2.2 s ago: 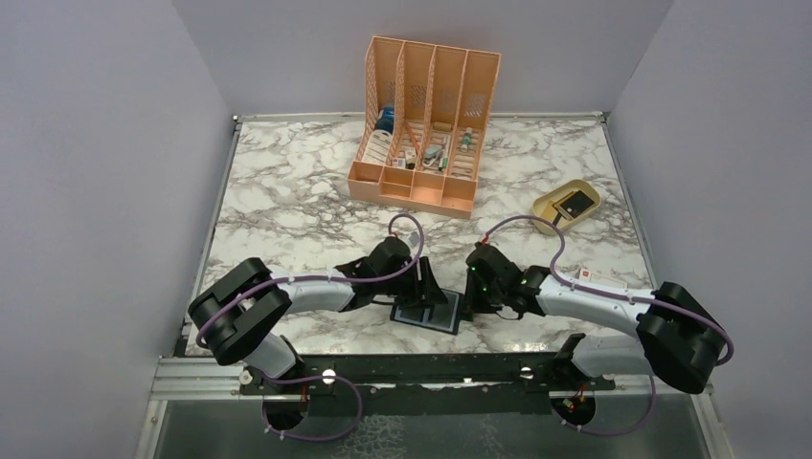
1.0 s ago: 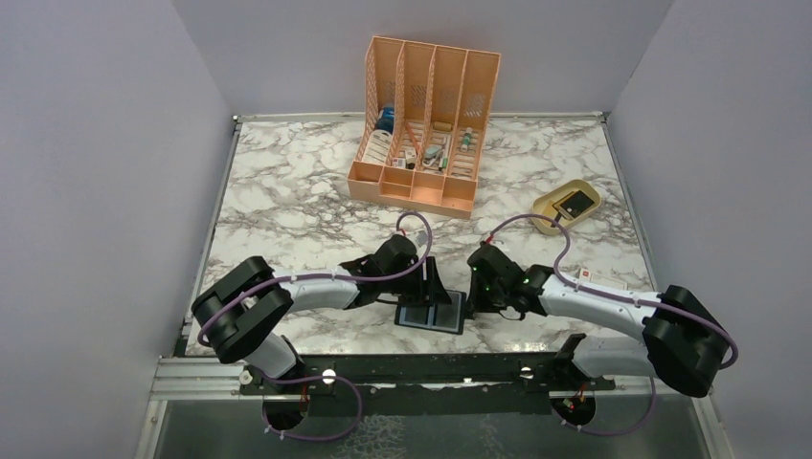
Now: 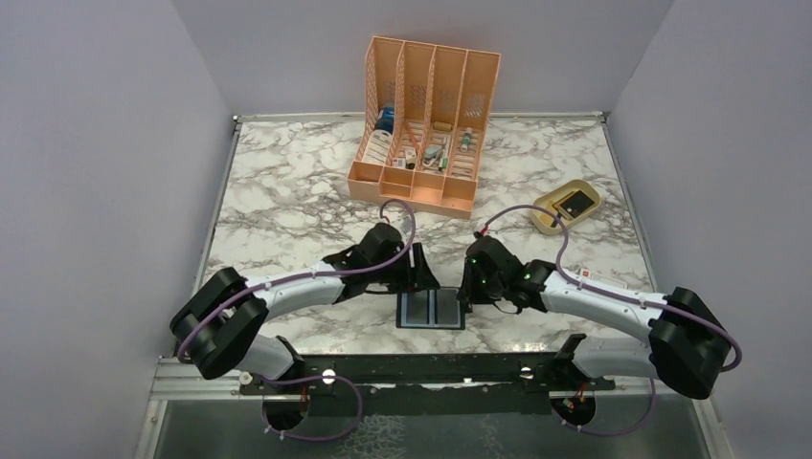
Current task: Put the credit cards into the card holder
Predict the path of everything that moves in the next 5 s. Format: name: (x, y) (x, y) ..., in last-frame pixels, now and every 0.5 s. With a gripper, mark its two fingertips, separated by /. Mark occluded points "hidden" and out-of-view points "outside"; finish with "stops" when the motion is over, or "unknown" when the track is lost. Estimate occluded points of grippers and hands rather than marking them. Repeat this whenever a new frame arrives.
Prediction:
robot's left gripper: (421, 288)/(438, 285) (399, 285)/(413, 281) (400, 296)/(413, 291) (403, 294)/(416, 288) (404, 296)/(417, 289) (408, 297)/(420, 290) (415, 297)/(424, 293) (422, 298)/(428, 296) (431, 302)/(439, 299) (441, 302)/(449, 300) (433, 297)/(446, 296)
robot's right gripper: (458, 296)/(465, 296) (428, 300)/(433, 300) (422, 306)/(428, 305) (426, 306)/(428, 306) (426, 306)/(428, 306) (425, 306)/(428, 306) (427, 304)/(431, 304) (439, 293)/(444, 293) (454, 281)/(461, 282) (464, 273)/(470, 273) (465, 252)/(475, 251)

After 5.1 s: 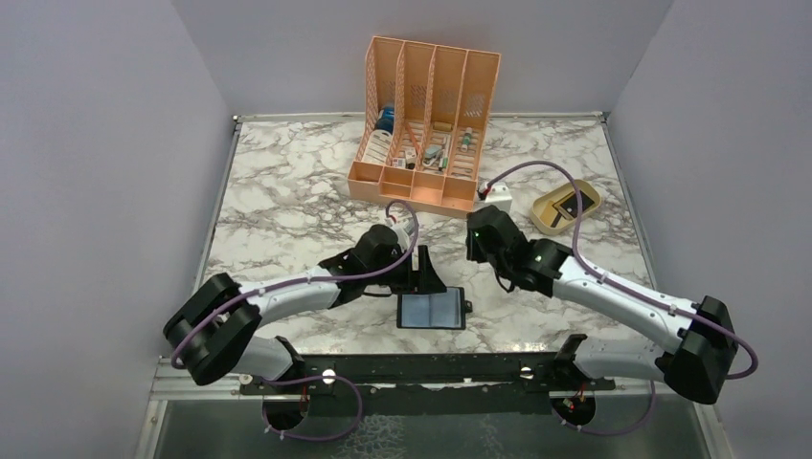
robot's left gripper: (426, 289)/(445, 289) (400, 272)/(430, 280) (379, 265)/(411, 278) (373, 262)/(406, 275) stops
robot's right gripper: (469, 239)/(480, 238) (530, 199)/(545, 203) (548, 192)/(566, 201) (554, 197)/(569, 206) (563, 185)/(577, 193) (566, 195)/(579, 202) (564, 204)/(576, 209) stops

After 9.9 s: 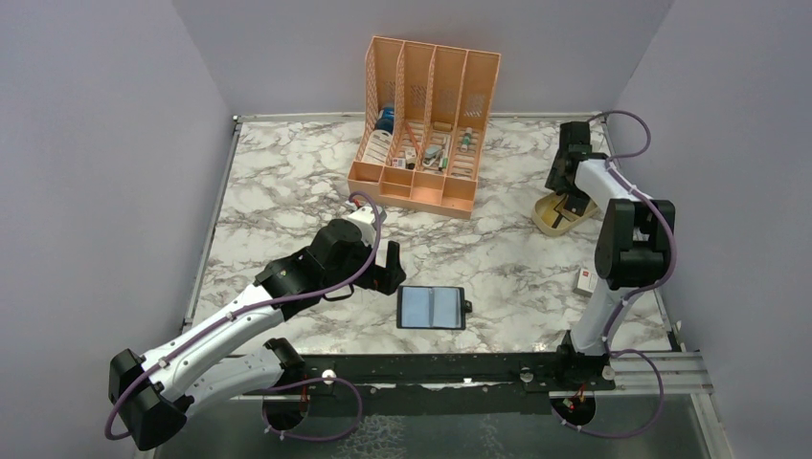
black credit card: (576, 203) (577, 203) (577, 203) (577, 203) (577, 203) (577, 203) (577, 203) (577, 205) (577, 205) (577, 204) (580, 187)
robot's right gripper: (559, 190)/(580, 196) (565, 190)/(587, 199) (565, 198)/(588, 207) (567, 196)/(583, 203) (568, 197)/(578, 202) (568, 199)/(576, 201) (572, 198)/(574, 199) (572, 200)/(573, 200) (571, 200)/(572, 200) (572, 196)/(573, 196) (576, 190)/(577, 191)

